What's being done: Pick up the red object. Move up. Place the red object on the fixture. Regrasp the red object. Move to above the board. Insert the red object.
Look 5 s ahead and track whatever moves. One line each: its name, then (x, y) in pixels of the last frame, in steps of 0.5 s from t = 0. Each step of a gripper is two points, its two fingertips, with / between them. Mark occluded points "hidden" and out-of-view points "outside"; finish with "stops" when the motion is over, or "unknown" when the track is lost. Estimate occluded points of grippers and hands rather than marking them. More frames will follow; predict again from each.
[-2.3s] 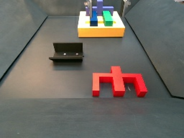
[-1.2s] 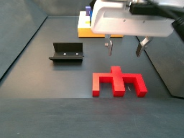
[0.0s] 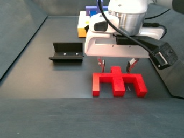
red three-pronged block: (118, 81) (118, 81) (116, 79) (117, 80) (118, 75) (119, 71) (117, 67) (101, 52) (86, 38) (78, 33) (73, 31)
gripper: (103, 70)/(126, 71) (109, 72)/(120, 72) (108, 70)/(118, 71) (108, 70)/(119, 71) (109, 69)/(119, 70) (111, 59)/(122, 60) (109, 58)/(120, 59) (94, 44)/(105, 45) (81, 27)/(91, 28) (74, 23)/(85, 24) (68, 20)/(78, 20)

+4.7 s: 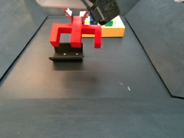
red three-pronged block: (76, 32) (72, 32) (69, 34) (67, 39) (70, 43) (72, 46) stops
gripper: (71, 22)/(82, 22) (66, 18)/(77, 19) (63, 22)/(73, 23) (61, 28)/(71, 29) (64, 32)/(74, 32) (58, 32)/(79, 33) (56, 31)/(77, 32) (54, 31)/(75, 33) (58, 31)/(79, 32) (58, 29)/(78, 31) (57, 29)/(79, 30)

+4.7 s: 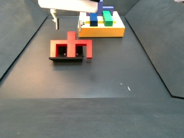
gripper: (58, 29)/(79, 31) (57, 30)/(79, 31) (59, 35)/(81, 34) (58, 35)/(80, 35) (58, 37)/(79, 36) (61, 38)/(82, 37) (62, 38)/(83, 38) (63, 39)/(84, 38) (64, 39)/(84, 38) (70, 38)/(79, 38) (69, 36)/(78, 36)

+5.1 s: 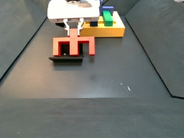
red three-pronged block: (74, 43) (74, 40) (72, 23) (70, 1) hidden hidden hidden (99, 0) (101, 3) (102, 6) (101, 7)
gripper: (69, 36)/(78, 36) (71, 35)/(80, 34) (66, 9)/(77, 8) outside outside outside outside outside outside outside outside

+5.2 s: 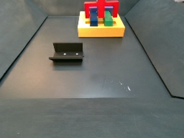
red three-pronged block: (101, 7) (100, 8) (101, 8) (101, 8) (101, 11) (101, 13) (101, 14) (100, 14) (100, 14) (100, 15) (101, 18)
gripper: outside (96, 1)/(104, 0) (96, 1)/(104, 0) (96, 1)/(104, 0) (97, 5)/(104, 4) (97, 7)/(104, 6) (96, 7)/(104, 6) (96, 7)/(104, 7) (96, 7)/(103, 7) (96, 10)/(104, 10) (96, 12)/(104, 12)

